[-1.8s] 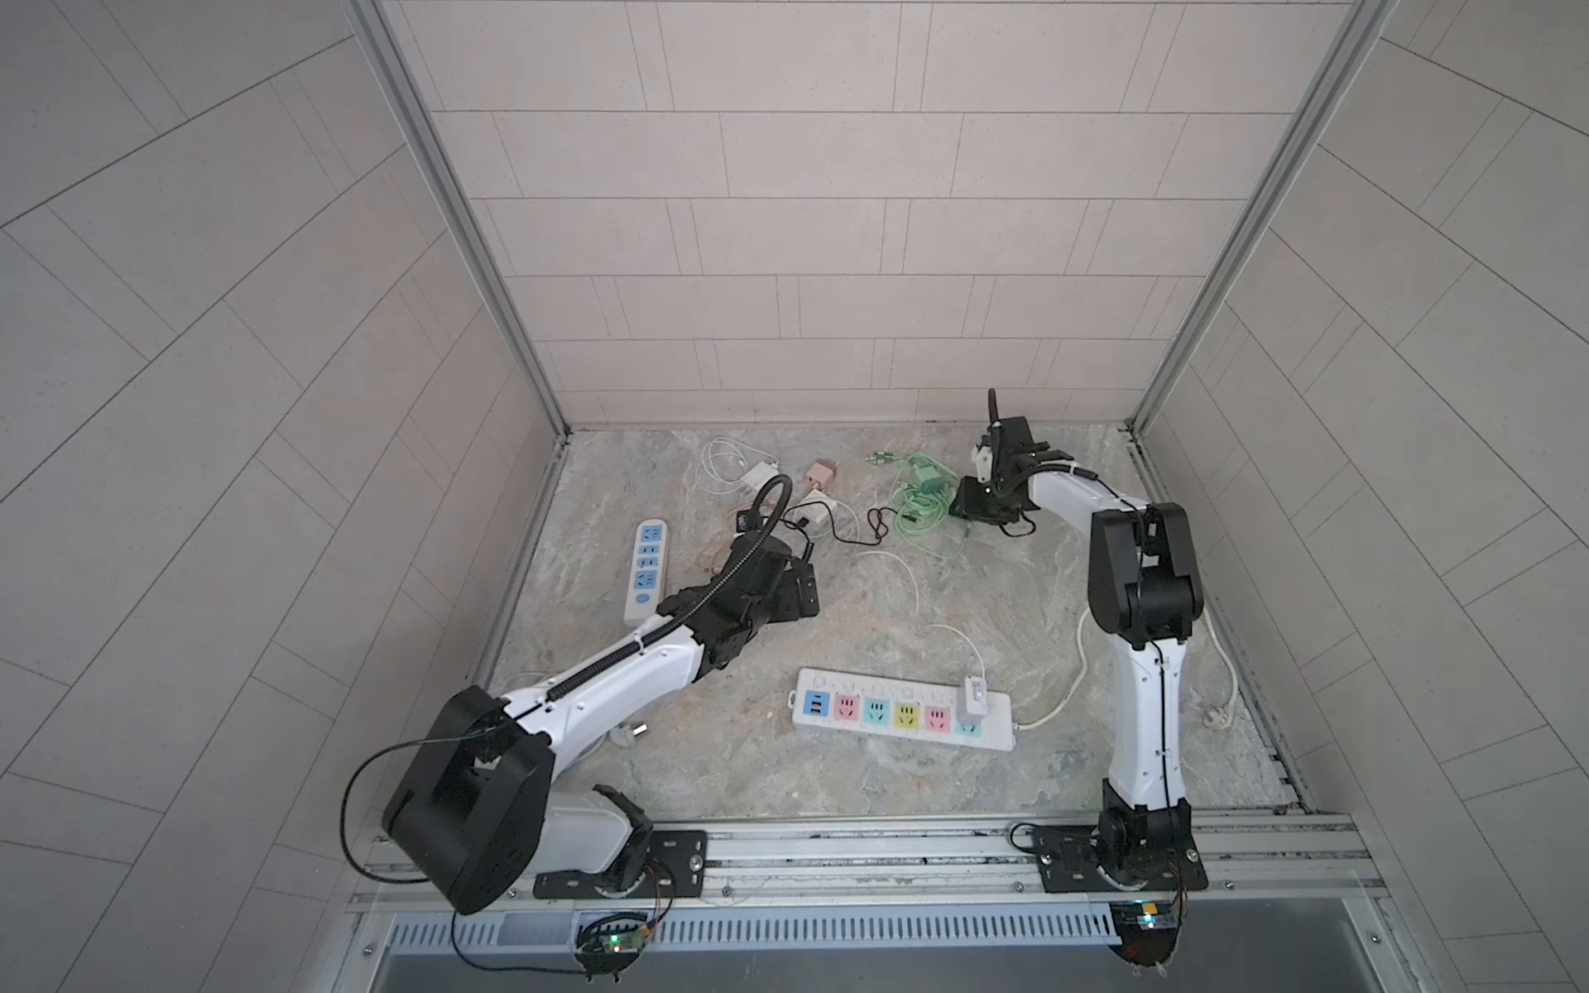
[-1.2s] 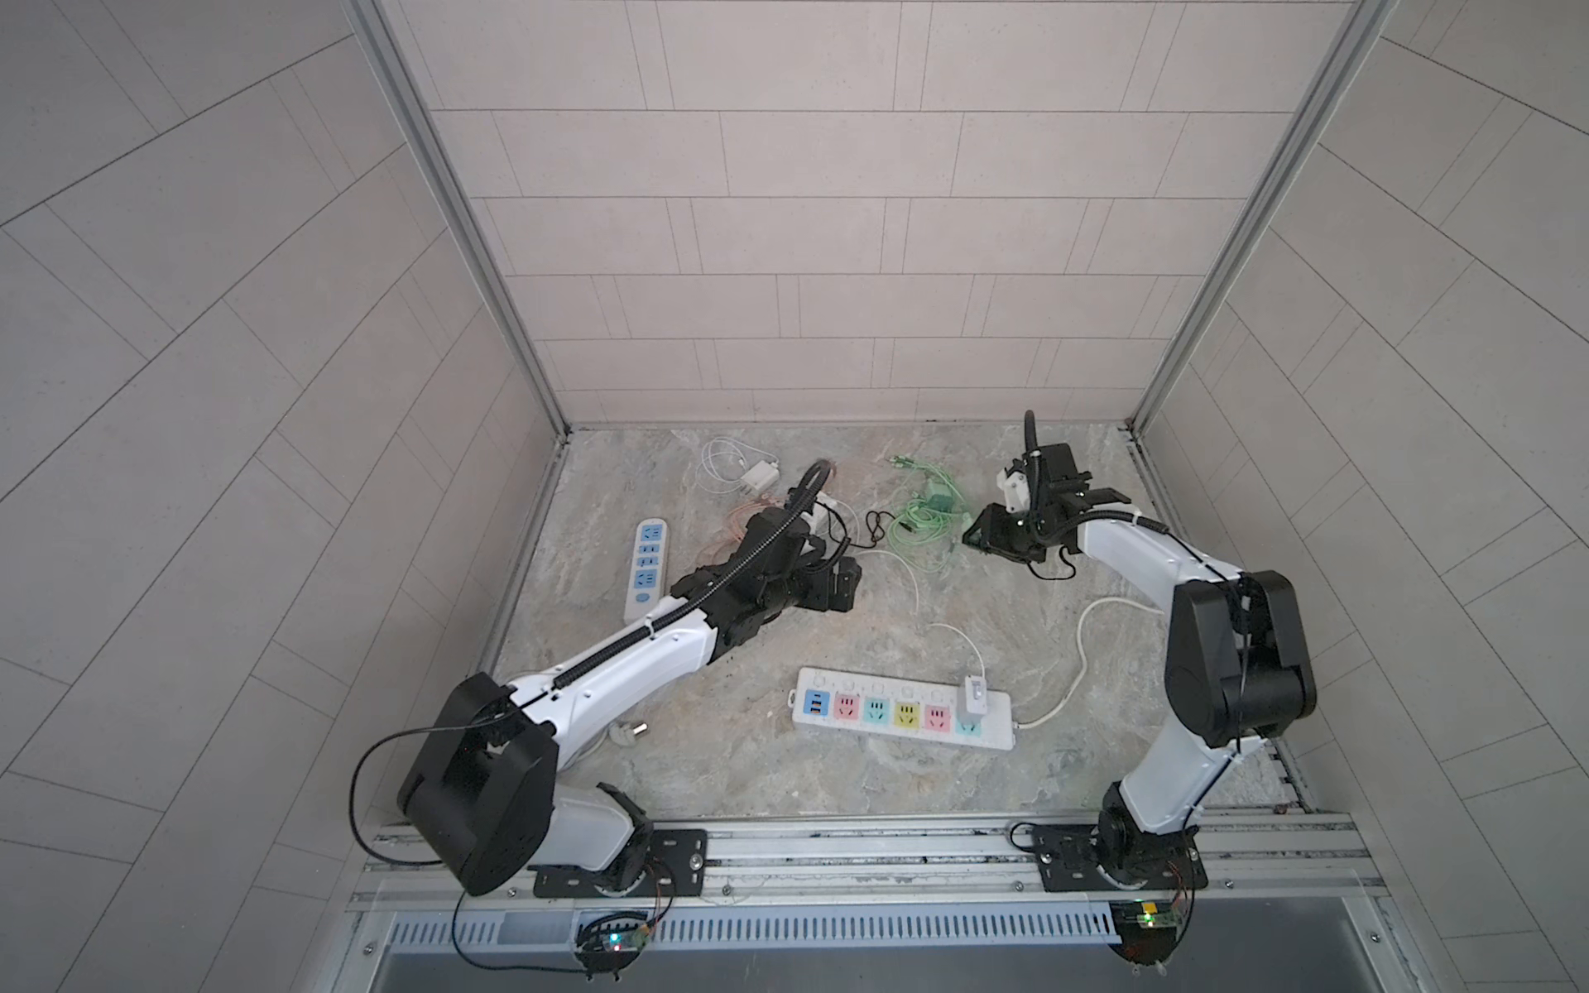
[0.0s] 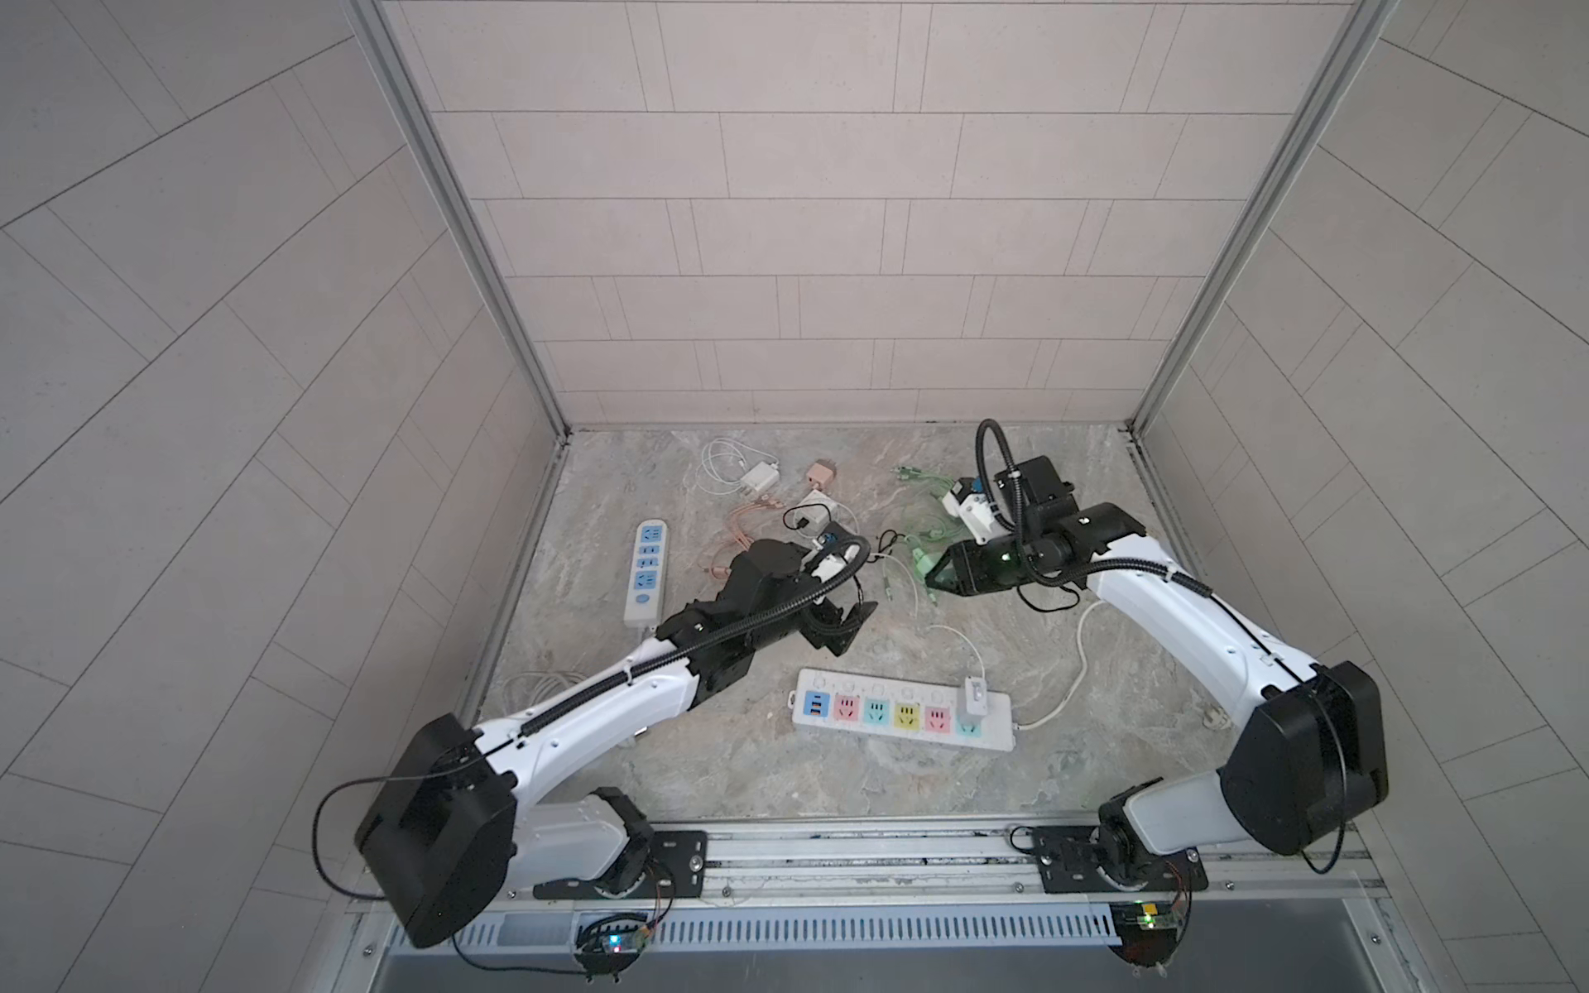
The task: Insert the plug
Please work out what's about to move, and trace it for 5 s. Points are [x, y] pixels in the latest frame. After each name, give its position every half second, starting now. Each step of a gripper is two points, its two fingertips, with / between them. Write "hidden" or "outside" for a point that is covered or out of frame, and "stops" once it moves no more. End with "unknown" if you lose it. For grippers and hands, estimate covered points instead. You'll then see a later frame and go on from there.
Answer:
green plug with cable: [924, 564] hidden hidden hidden [916, 618] [921, 615] [927, 612] hidden hidden hidden hidden
left gripper: [852, 596]/[876, 603] [834, 594]/[862, 644] [838, 600]/[865, 653] [854, 606]/[876, 636] [881, 613]/[900, 630] [900, 616]/[916, 627] [912, 611]/[929, 620] [915, 603]/[932, 611] [912, 595]/[928, 602] stops
right gripper: [924, 581]/[936, 564] [895, 622]/[899, 603] [880, 643]/[879, 622] [871, 650]/[869, 626] [903, 604]/[910, 583] [937, 587]/[947, 569] [960, 591]/[970, 572] [958, 596]/[969, 575] [945, 600]/[957, 579] [931, 604]/[946, 582] [911, 600]/[926, 577]

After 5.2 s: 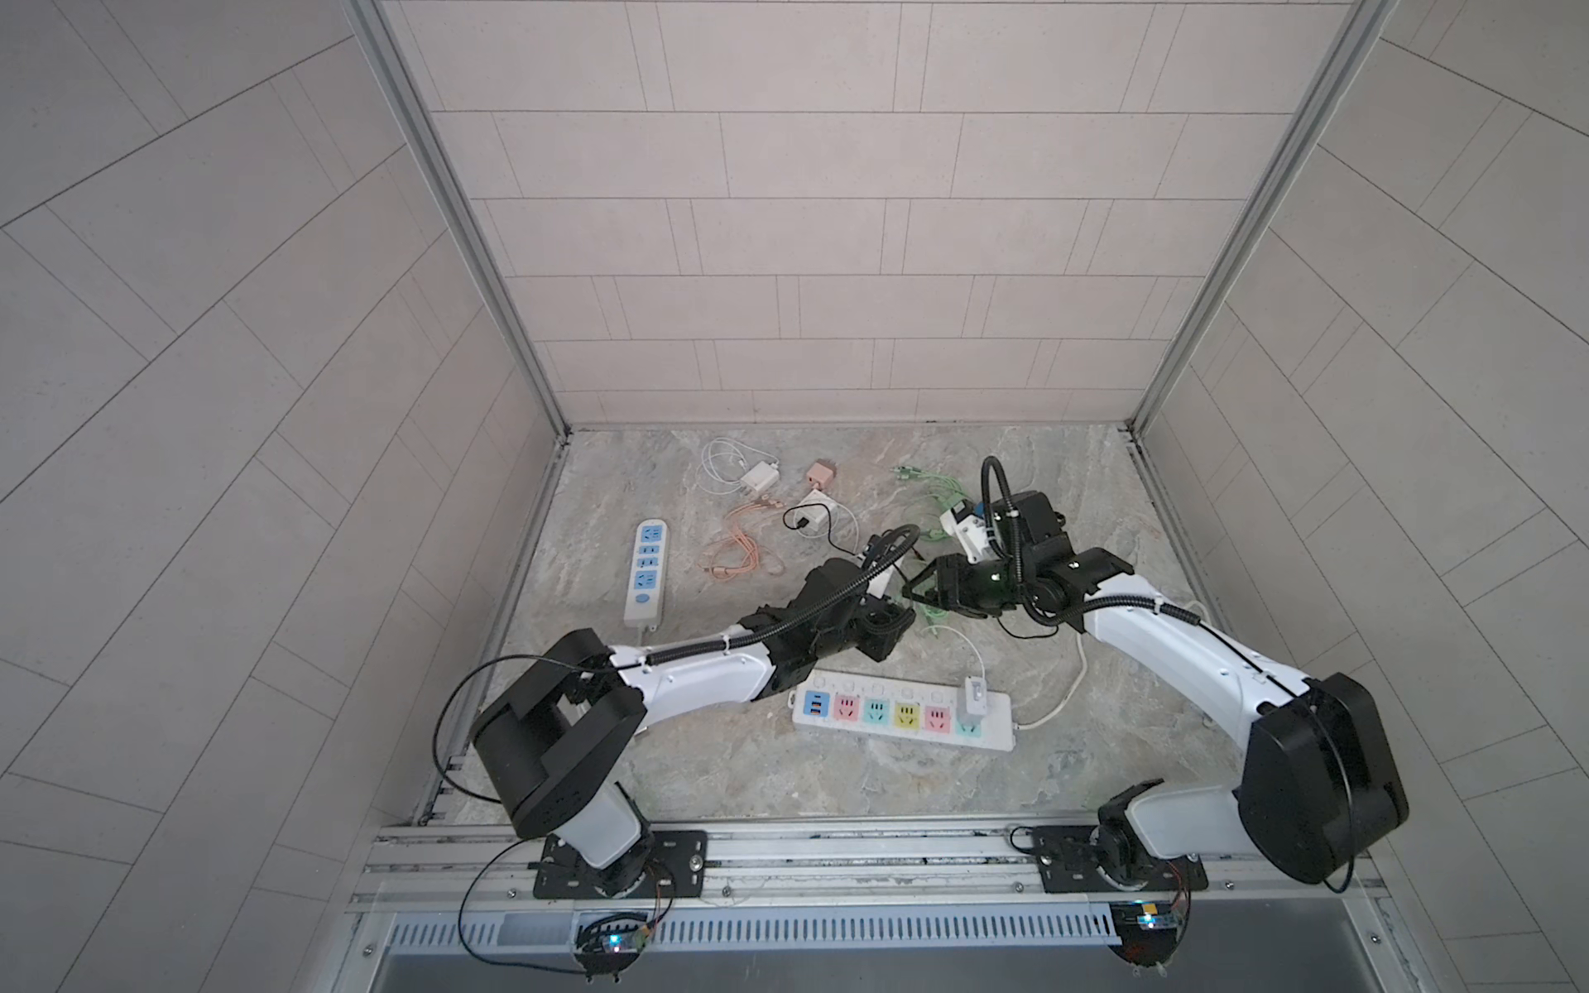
green plug with cable: hidden hidden hidden hidden hidden [926, 638] [925, 655] [923, 681] [912, 693] [884, 693] hidden
left gripper: [901, 601]/[916, 613] [904, 611]/[916, 626] [904, 612]/[918, 627] [897, 611]/[915, 624] [885, 608]/[908, 616] [874, 605]/[901, 609] [851, 614]/[876, 615] [824, 631]/[843, 631] [809, 645]/[824, 643] [794, 656]/[809, 655] [780, 670]/[797, 682]
right gripper: [901, 596]/[916, 573] [901, 613]/[904, 588] [905, 620]/[904, 597] [910, 625]/[906, 604] [916, 628]/[910, 610] [921, 632]/[915, 616] [926, 654]/[915, 637] [928, 687]/[912, 667] [920, 703]/[900, 683] [890, 703]/[870, 683] [866, 708]/[848, 690]

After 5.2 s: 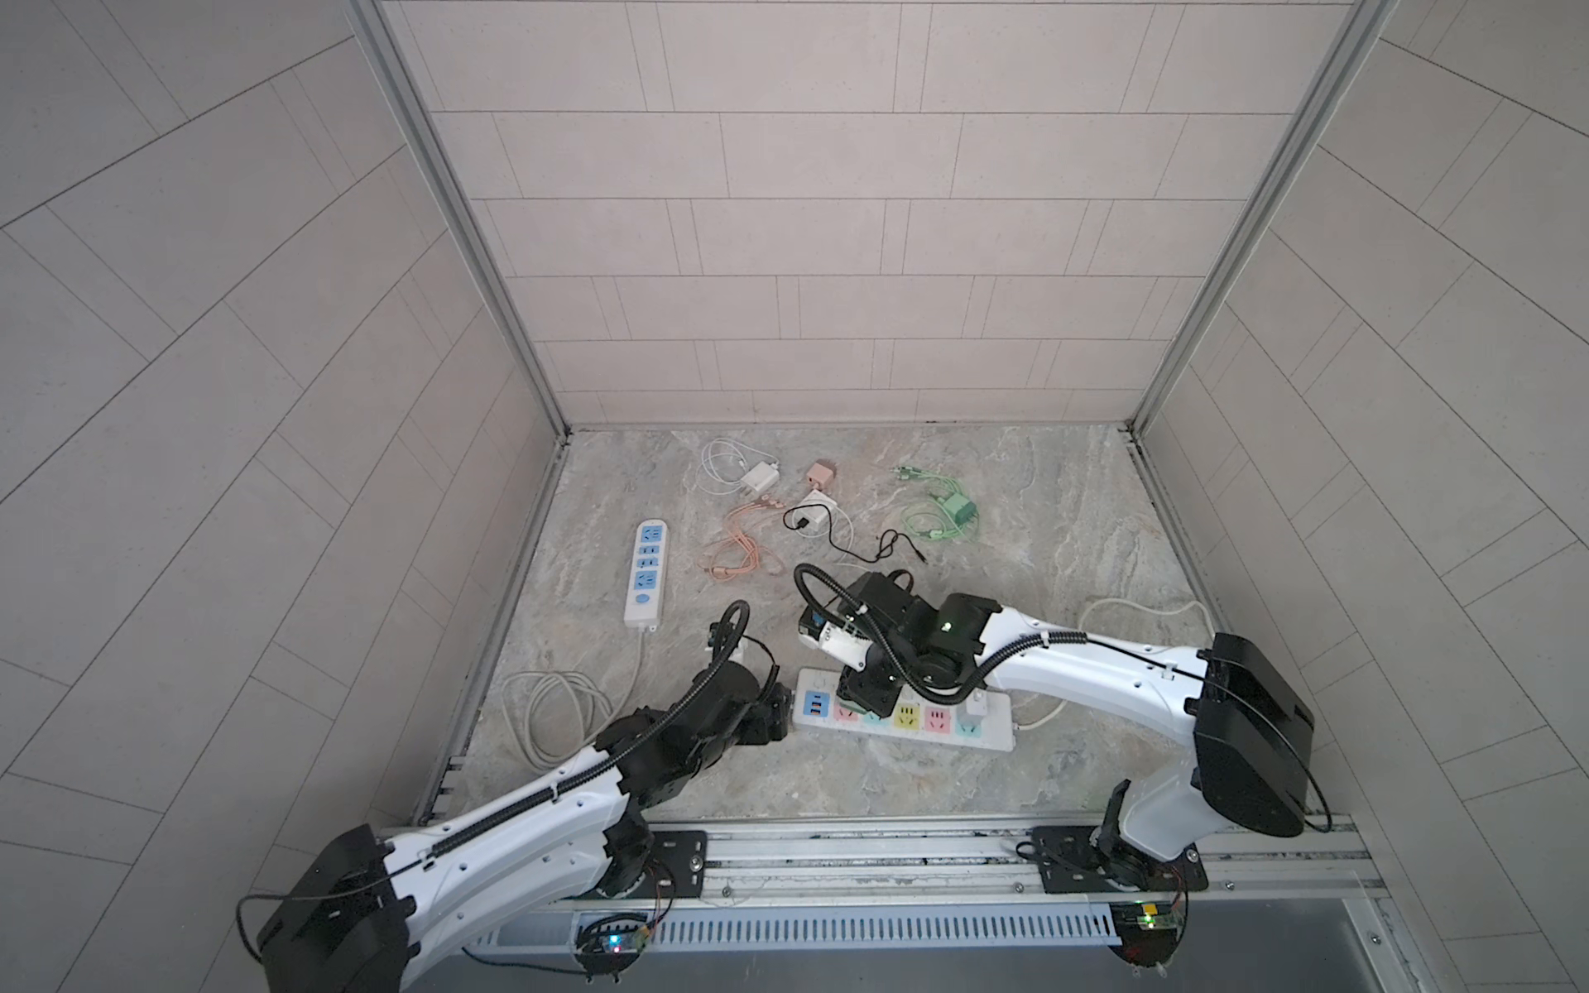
left gripper: [775, 675]/[792, 693] [787, 683]/[804, 710] [787, 693]/[802, 727] [801, 682]/[814, 718] [814, 674]/[827, 709] [787, 681]/[801, 709] [777, 683]/[791, 710] [773, 684]/[786, 710] [770, 685]/[782, 710] [767, 684]/[779, 706] [770, 676]/[782, 694]

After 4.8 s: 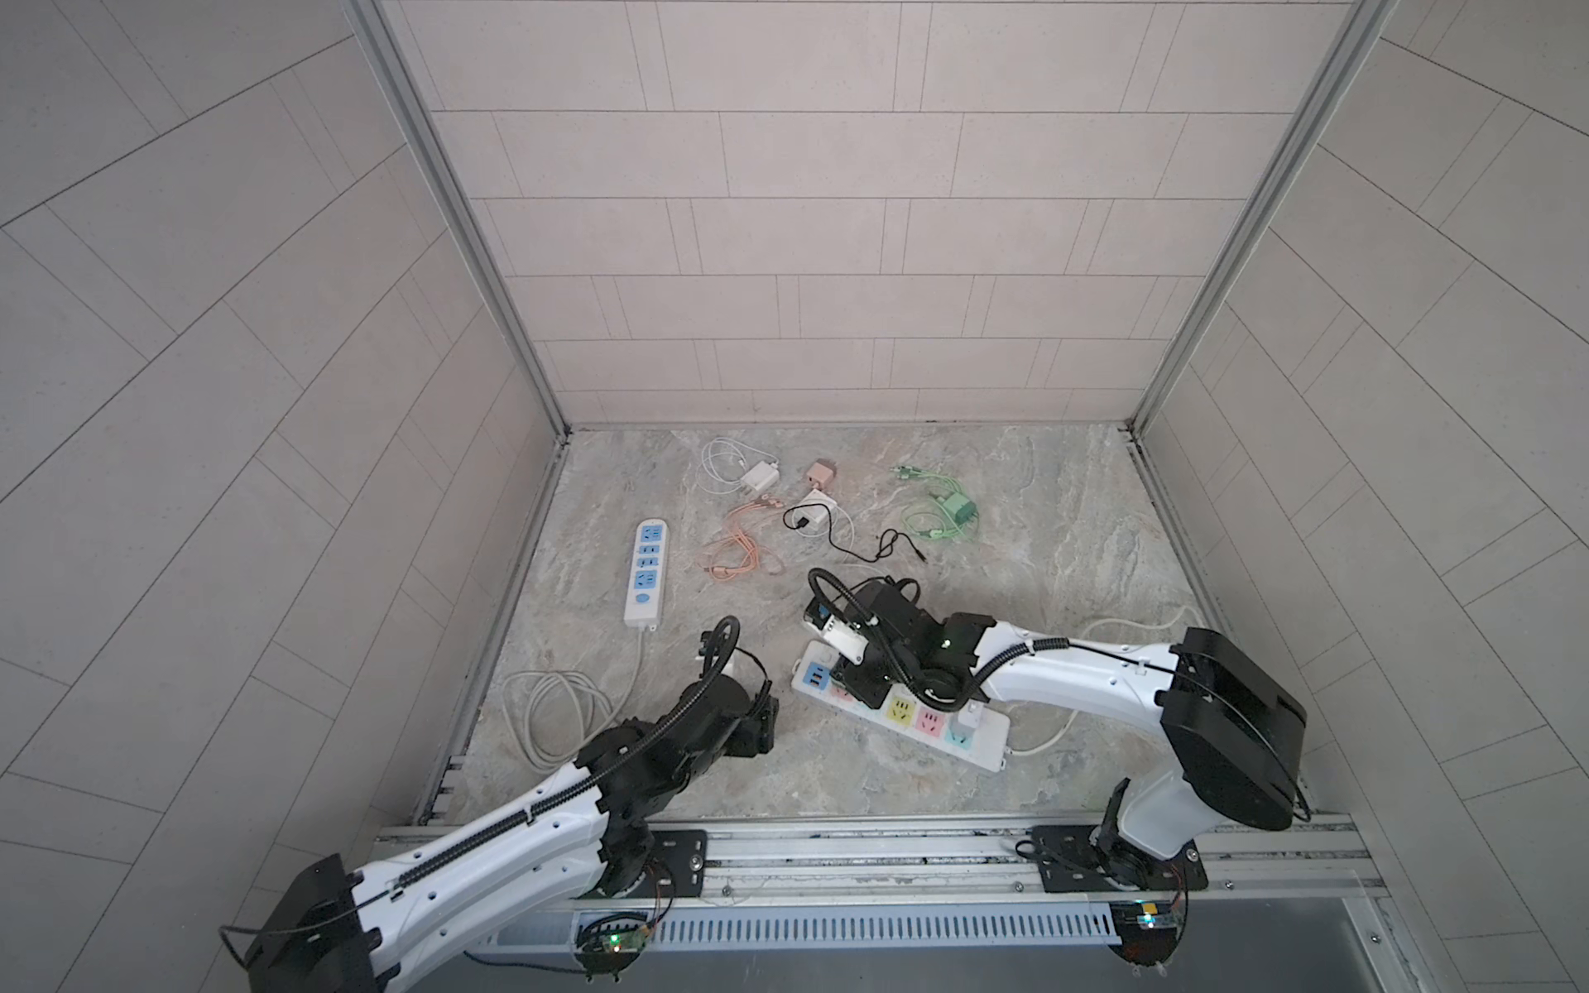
left gripper: [765, 683]/[777, 703] [771, 668]/[784, 682] [769, 656]/[784, 660] [769, 640]/[790, 634] [776, 616]/[798, 608] [751, 581]/[772, 577] [755, 567]/[773, 565] [761, 568]/[779, 571] [764, 572]/[783, 578] stops
right gripper: [852, 693]/[832, 675] [852, 693]/[832, 675] [856, 688]/[836, 667] [889, 658]/[873, 633] [966, 577]/[959, 550] [967, 519]/[968, 496] [955, 507]/[962, 491] [947, 508]/[965, 503] stops

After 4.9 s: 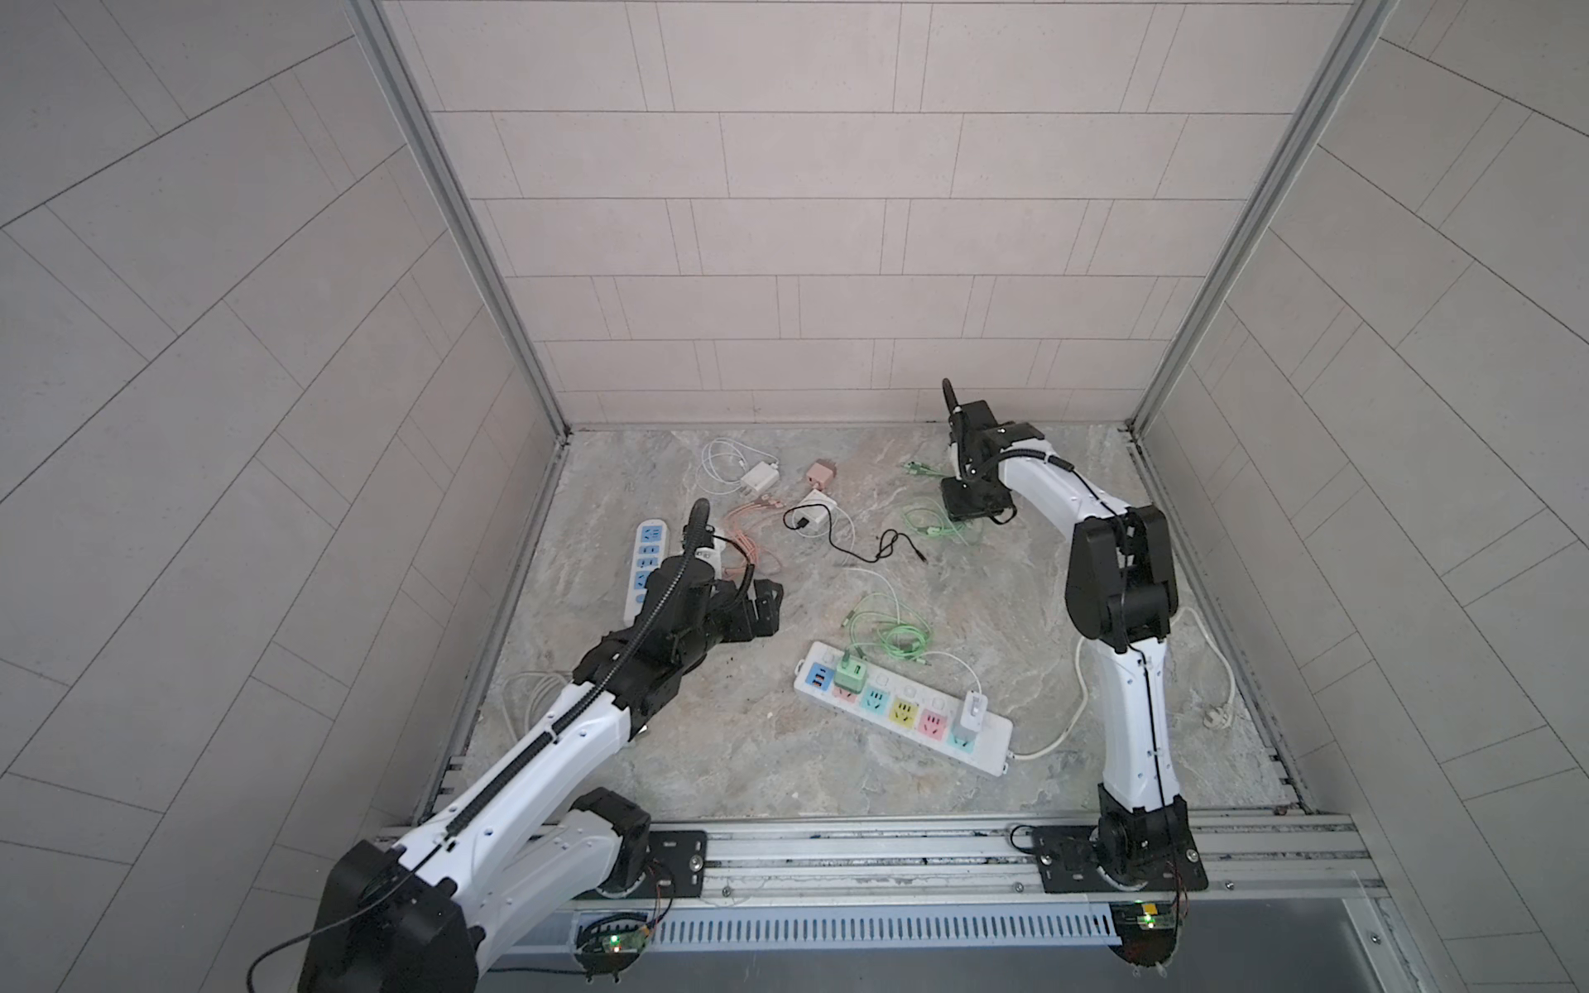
green plug with cable: hidden [927, 489] [869, 544] [855, 549] [848, 557] [845, 562] [844, 564] [842, 574] [845, 585] [852, 594] [859, 609]
left gripper: [760, 578]/[782, 586] [767, 580]/[796, 588] [792, 576]/[825, 585] [809, 568]/[843, 578] [816, 558]/[846, 567] [824, 554]/[847, 564] [829, 554]/[847, 564] [833, 563]/[850, 574] [836, 574]/[853, 585] [842, 588]/[861, 602] [852, 601]/[871, 619]
right gripper: [951, 519]/[961, 511] [923, 509]/[933, 491] [862, 564]/[879, 547] [847, 569]/[865, 554] [840, 579]/[858, 565] [836, 583]/[857, 566] [834, 586]/[859, 566] [852, 580]/[876, 566] [899, 566]/[922, 553] [889, 595]/[910, 577] [870, 614]/[887, 594]

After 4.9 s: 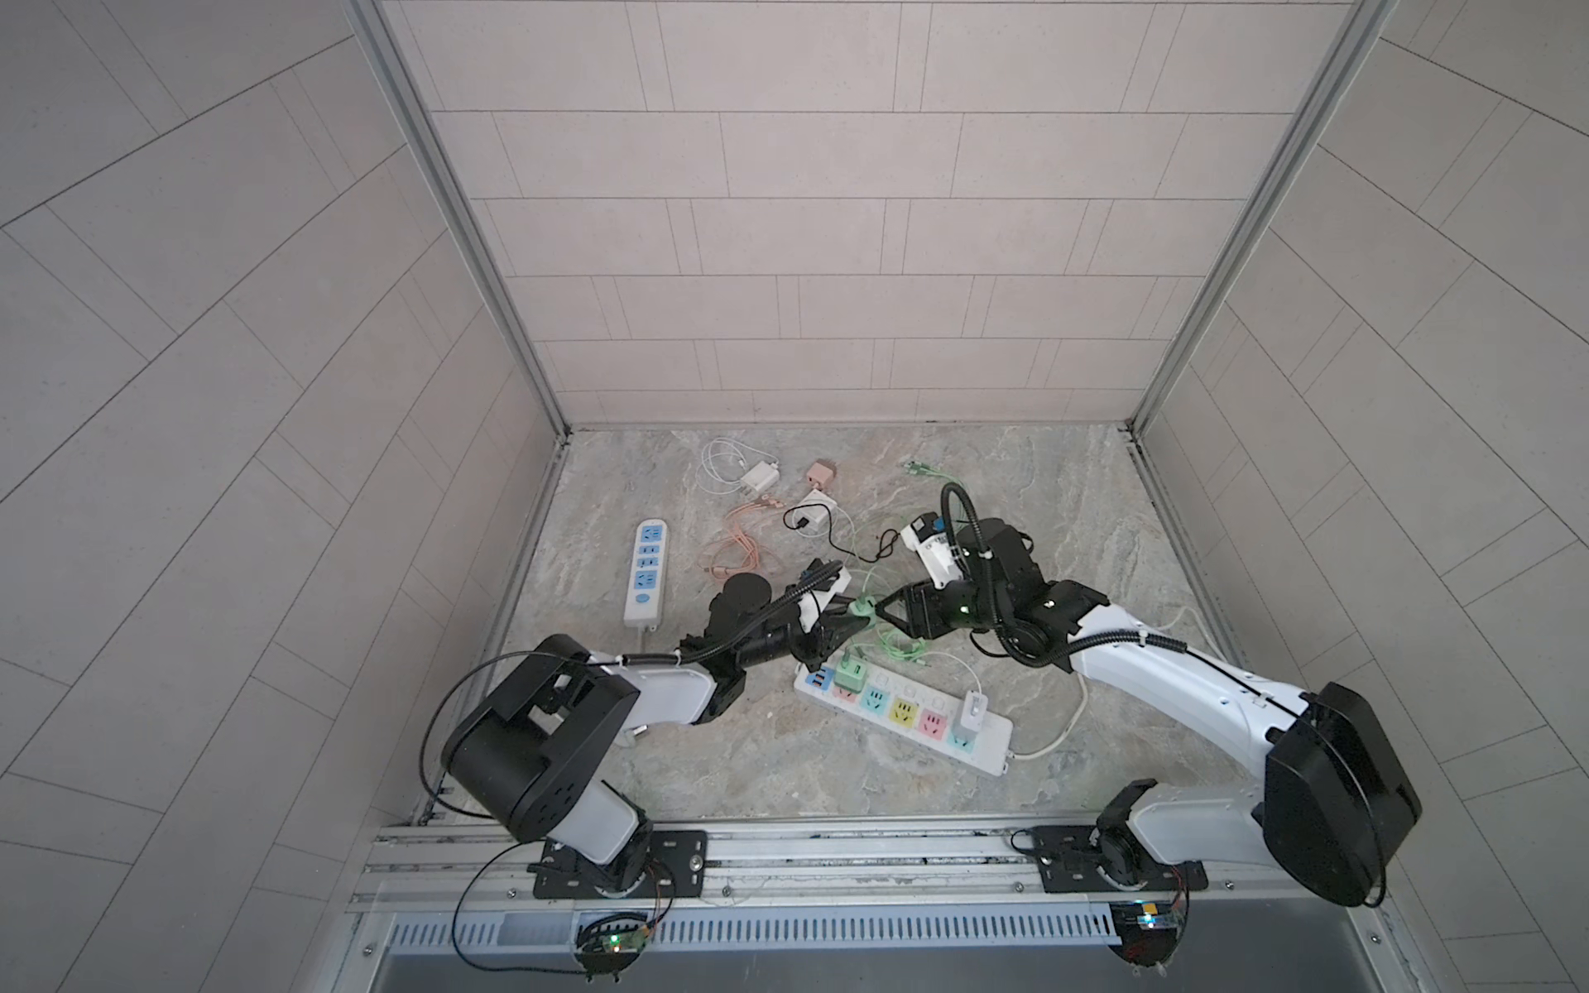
left gripper: [852, 601]/[871, 618] [852, 602]/[870, 621] [851, 602]/[869, 624] [845, 597]/[868, 627] [837, 589]/[866, 627] [826, 582]/[863, 618] [801, 572]/[845, 592] [777, 586]/[814, 589] [774, 621]/[798, 621] [783, 641]/[803, 647] [804, 653]/[820, 665]
right gripper: [874, 613]/[891, 593] [860, 616]/[874, 595] [851, 618]/[862, 597] [851, 620]/[860, 599] [855, 620]/[862, 599] [864, 614]/[868, 594] [895, 619]/[893, 599] [921, 653]/[912, 634] [906, 698]/[893, 678] [902, 700]/[889, 683] [894, 700]/[880, 684]

